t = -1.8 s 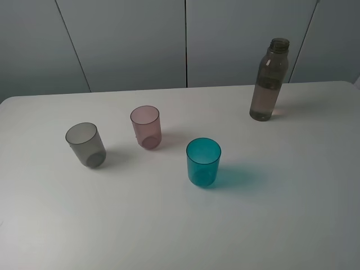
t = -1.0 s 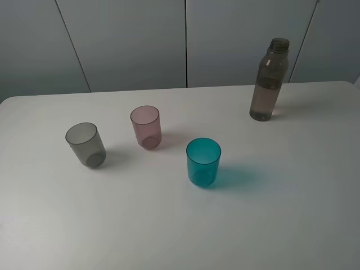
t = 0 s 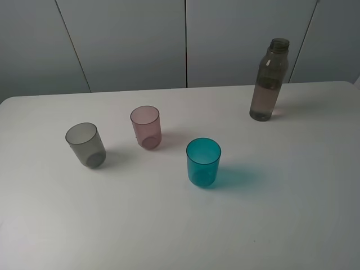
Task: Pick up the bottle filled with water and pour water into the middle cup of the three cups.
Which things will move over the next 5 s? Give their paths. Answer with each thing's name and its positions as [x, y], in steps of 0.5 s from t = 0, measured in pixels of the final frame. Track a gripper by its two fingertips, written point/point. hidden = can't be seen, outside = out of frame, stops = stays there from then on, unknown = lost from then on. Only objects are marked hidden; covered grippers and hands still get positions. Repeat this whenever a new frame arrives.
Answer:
black robot gripper: outside outside outside [296, 100]/[301, 95] [280, 107]/[298, 103] [263, 114]/[294, 110] [255, 111]/[291, 108] [251, 103]/[287, 101] [248, 96]/[283, 95] [247, 93]/[283, 92] [247, 90]/[283, 90]

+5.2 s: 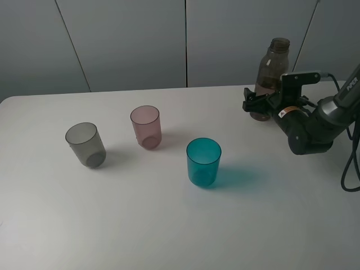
smoky translucent water bottle: [269, 81] [270, 81] [269, 80] [266, 77] [261, 65] [242, 44] [213, 36] [187, 41] [175, 45] [170, 54] [164, 62]
black robot gripper: [246, 89]/[282, 89] [250, 88]/[279, 88] [250, 87]/[278, 88] [247, 85]/[274, 86] [239, 75]/[267, 74] [219, 59]/[247, 54] [192, 55]/[218, 46] [171, 63]/[194, 50] [160, 67]/[181, 52] [157, 72]/[175, 54] [155, 78]/[171, 55]

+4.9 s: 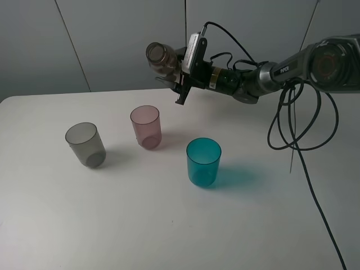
smoky translucent water bottle: [165, 62] [161, 64] [159, 74] [159, 78] [160, 79] [161, 80] [161, 82] [161, 81] [160, 79] stops
black robot gripper: [156, 78]/[172, 56] [153, 77]/[168, 54] [154, 84]/[160, 60] [156, 85]/[158, 61] [158, 85]/[157, 61] [160, 85]/[156, 62] [161, 85]/[156, 62] [161, 84]/[155, 61] [162, 80]/[154, 58] stops

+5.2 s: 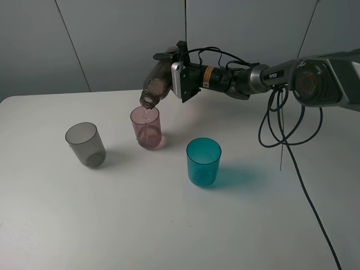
smoky translucent water bottle: [160, 77] [160, 74] [159, 73] [159, 73] [159, 73] [159, 73] [159, 73] [159, 74] [163, 54] [180, 34] [218, 37]
black robot gripper: [163, 79]/[154, 57] [163, 75]/[153, 53] [163, 74]/[152, 52] [163, 74]/[152, 52] [163, 73]/[152, 52] [163, 73]/[152, 52] [163, 74]/[152, 52] [157, 78]/[156, 53] [155, 70]/[168, 47] [168, 53]/[189, 39] [201, 53]/[227, 48]

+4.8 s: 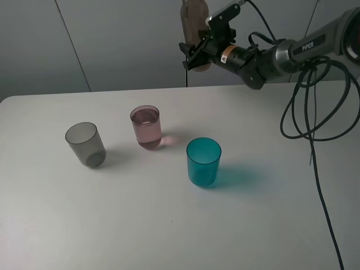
smoky translucent water bottle: [195, 27] [242, 48] [276, 63] [282, 71] [273, 81] [272, 83] stops
black robot gripper: [180, 44]/[205, 36] [224, 62]/[251, 60] [255, 75]/[284, 76] [261, 80]/[290, 81] [254, 87]/[281, 89] [253, 89]/[280, 91] [253, 89]/[281, 91] [250, 92]/[282, 93] [246, 96]/[284, 95] [251, 97]/[286, 95] [263, 96]/[289, 86]

